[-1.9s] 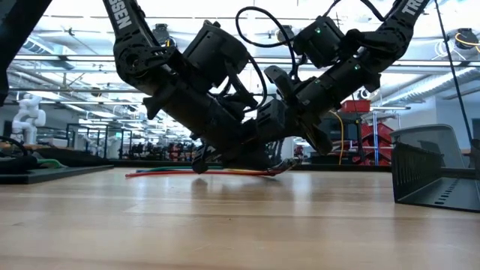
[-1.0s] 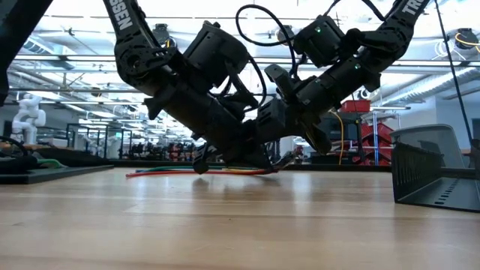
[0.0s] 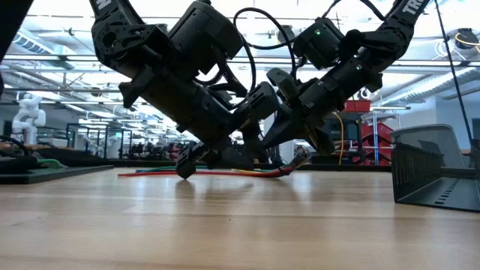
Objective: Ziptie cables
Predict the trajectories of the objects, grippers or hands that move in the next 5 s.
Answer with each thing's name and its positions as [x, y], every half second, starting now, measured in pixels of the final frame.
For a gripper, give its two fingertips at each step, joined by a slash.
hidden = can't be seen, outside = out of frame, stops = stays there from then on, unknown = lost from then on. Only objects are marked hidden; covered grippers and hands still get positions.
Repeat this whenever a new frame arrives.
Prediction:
robot's left gripper: [254, 178]/[268, 169] [273, 177]/[287, 166] [251, 180]/[265, 171] [252, 171]/[267, 162] [258, 165]/[272, 155] [261, 178]/[277, 164] [255, 180]/[272, 171] [264, 157]/[280, 154] [266, 155]/[282, 146] [251, 160]/[264, 153] [253, 162]/[264, 156]
robot's right gripper: [261, 146]/[261, 146] [262, 148]/[262, 148] [262, 148]/[262, 148] [262, 148]/[262, 148] [265, 152]/[265, 152] [266, 153]/[266, 153] [267, 153]/[267, 153] [263, 149]/[263, 149] [252, 145]/[252, 145] [249, 141]/[249, 141] [248, 140]/[248, 140]

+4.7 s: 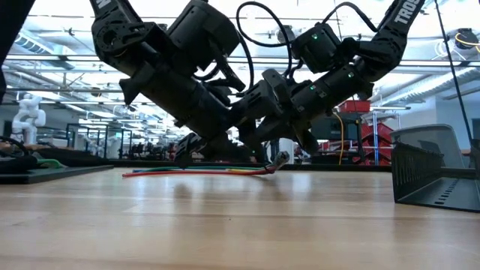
black zip tie: [259, 151] [259, 150] [260, 150] [261, 153] [261, 153] [261, 153] [260, 151] [255, 142] [250, 133] [248, 130] [246, 124]
robot's left gripper: [251, 160]/[264, 153] [255, 163]/[264, 159] [257, 164]/[265, 160] [257, 164]/[266, 160] [259, 162]/[268, 157] [258, 160]/[267, 156] [257, 158]/[266, 154] [253, 155]/[262, 152] [257, 153]/[258, 153] stops
robot's right gripper: [248, 141]/[248, 141] [248, 139]/[248, 139] [245, 135]/[245, 135] [251, 145]/[251, 145] [249, 142]/[249, 142] [251, 144]/[251, 144] [249, 142]/[249, 142] [246, 137]/[246, 137] [245, 136]/[245, 136] [243, 130]/[243, 130] [240, 124]/[240, 124]

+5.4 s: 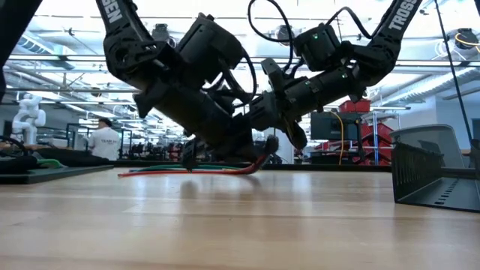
multicolored cable bundle: [206, 170] [213, 171] [218, 172] [229, 172] [244, 173] [243, 173] [242, 173] [242, 173] [238, 170] [224, 159] [238, 158]
black zip tie: [245, 120] [259, 124] [272, 118] [287, 107] [306, 101] [289, 101] [281, 99] [261, 101] [259, 99] [228, 92] [231, 96]
robot's left gripper: [258, 169]/[260, 169] [274, 184]/[276, 184] [279, 178]/[281, 177] [297, 173]/[310, 163] [333, 71]/[348, 29] [214, 21]/[225, 1] outside outside outside outside outside
robot's right gripper: [239, 121]/[239, 121] [240, 124]/[240, 124] [238, 118]/[244, 130] [233, 90]/[240, 116] [239, 51]/[244, 73] [264, 70]/[271, 77] [319, 112]/[342, 119] [320, 155]/[360, 156] [328, 185]/[337, 183] [266, 85]/[267, 86] [333, 3]/[334, 3]

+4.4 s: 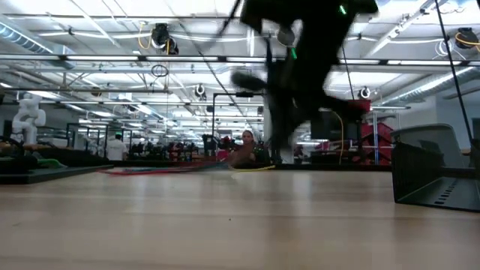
multicolored cable bundle: [221, 159] [235, 158] [249, 158] [202, 158] hidden [169, 154] [159, 155] hidden [199, 170] [216, 170] [216, 170]
black zip tie: [227, 92] [230, 96] [233, 100] [146, 97] [126, 29] [171, 62] [173, 67] hidden [244, 127] [254, 130] [249, 127]
robot's right gripper: [274, 147]/[275, 148] [333, 2]/[334, 2] [300, 98]/[301, 97] [176, 131]/[177, 131] [140, 5]/[140, 6] [225, 117]/[226, 118] [196, 98]/[197, 99] [178, 62]/[179, 63] [269, 179]/[270, 179] [275, 160]/[290, 160] [324, 71]/[329, 75]

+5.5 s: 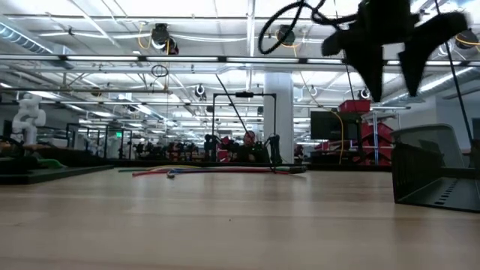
black slotted cable tray: [443, 175] [438, 175] [400, 173] [315, 166] [289, 165] [289, 165] [288, 165] [287, 165] [290, 165] [299, 166] [307, 167]
robot's right gripper: [375, 103]/[409, 98] [390, 144]/[439, 140] [347, 168]/[390, 172] [259, 133]/[281, 151] [245, 63]/[266, 82] [343, 78]/[332, 82] [371, 141]/[349, 141] [346, 165]/[330, 158] [343, 176]/[339, 177] [294, 148]/[303, 158] [274, 119]/[279, 129]

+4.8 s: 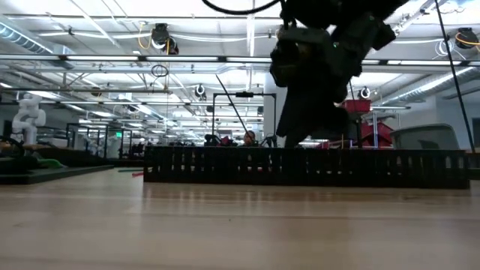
black slotted cable tray: [307, 167] [308, 167] [307, 167] [306, 167] [297, 164] [242, 163] [197, 165] [187, 165] stops
robot's left gripper: outside outside outside outside outside outside outside outside outside outside [72, 104]/[91, 100]
robot's right gripper: [276, 134]/[285, 146] [312, 129]/[310, 131] [375, 164]/[366, 160] [351, 173]/[346, 170] [321, 167]/[321, 167] [295, 169]/[295, 169] [236, 168]/[236, 168] [232, 167]/[232, 167] [239, 159]/[241, 159] [254, 77]/[258, 84] [273, 31]/[281, 34]

